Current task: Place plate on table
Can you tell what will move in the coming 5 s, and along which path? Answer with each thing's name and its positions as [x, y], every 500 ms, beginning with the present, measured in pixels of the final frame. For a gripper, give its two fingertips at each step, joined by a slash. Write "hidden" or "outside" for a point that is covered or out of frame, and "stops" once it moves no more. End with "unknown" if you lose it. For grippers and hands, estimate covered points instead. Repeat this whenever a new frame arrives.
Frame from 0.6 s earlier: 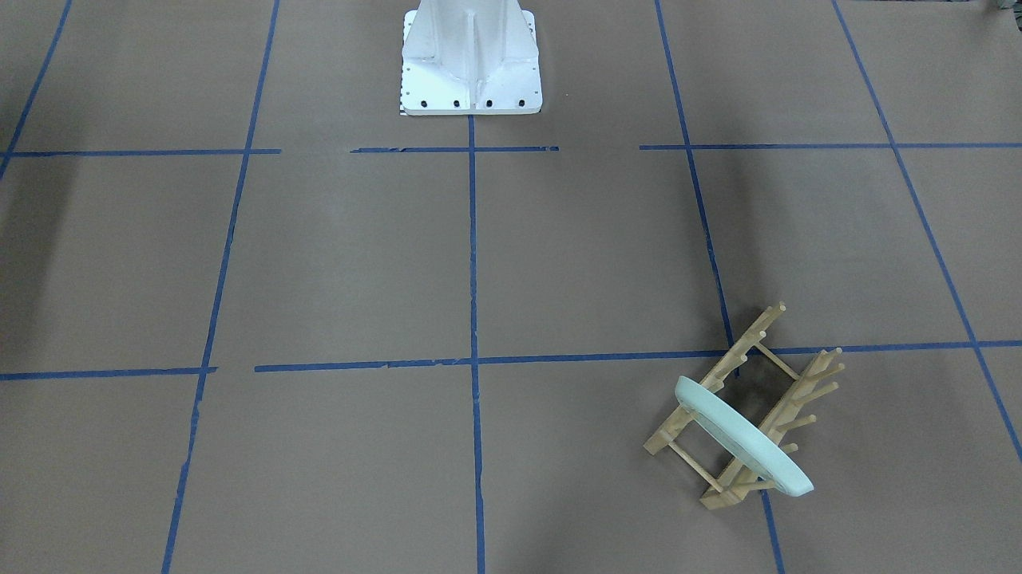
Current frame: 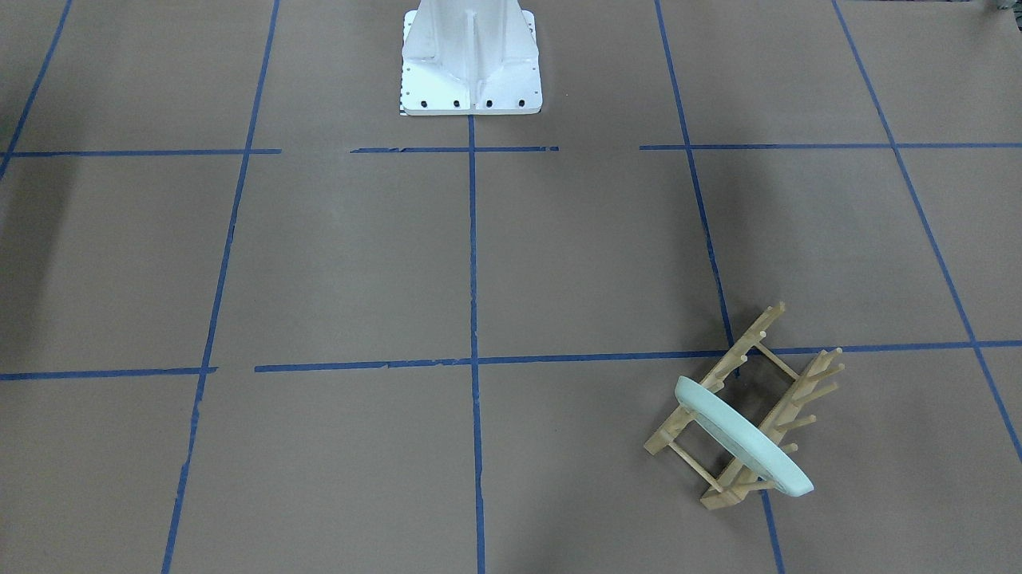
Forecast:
pale green plate: [743, 435] [743, 435] [743, 435] [743, 435] [743, 435] [743, 435] [750, 436] [759, 438] [792, 436] [860, 407] [840, 295]
robot's left gripper: outside outside outside [884, 339]/[856, 335] [763, 381]/[743, 390] [730, 402]/[708, 413] [717, 415]/[706, 421] [716, 420]/[715, 420] [762, 421]/[761, 421] [869, 382]/[869, 382] [833, 249]/[832, 249]

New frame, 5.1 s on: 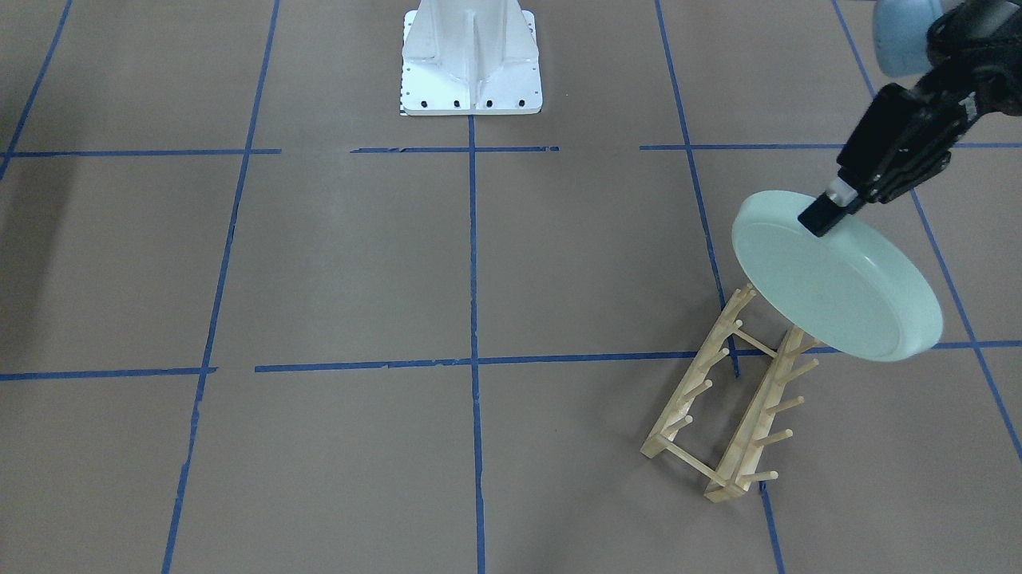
pale green plate: [837, 276] [730, 259] [630, 244] [622, 245] [616, 249] stops
robot's left gripper: [811, 233]/[810, 232] [630, 215]/[627, 215] [571, 217]/[568, 217] [570, 216]/[568, 215] [573, 216]/[566, 214] [578, 209]/[535, 201] [635, 230]/[565, 213] [858, 264]/[770, 249] outside outside outside

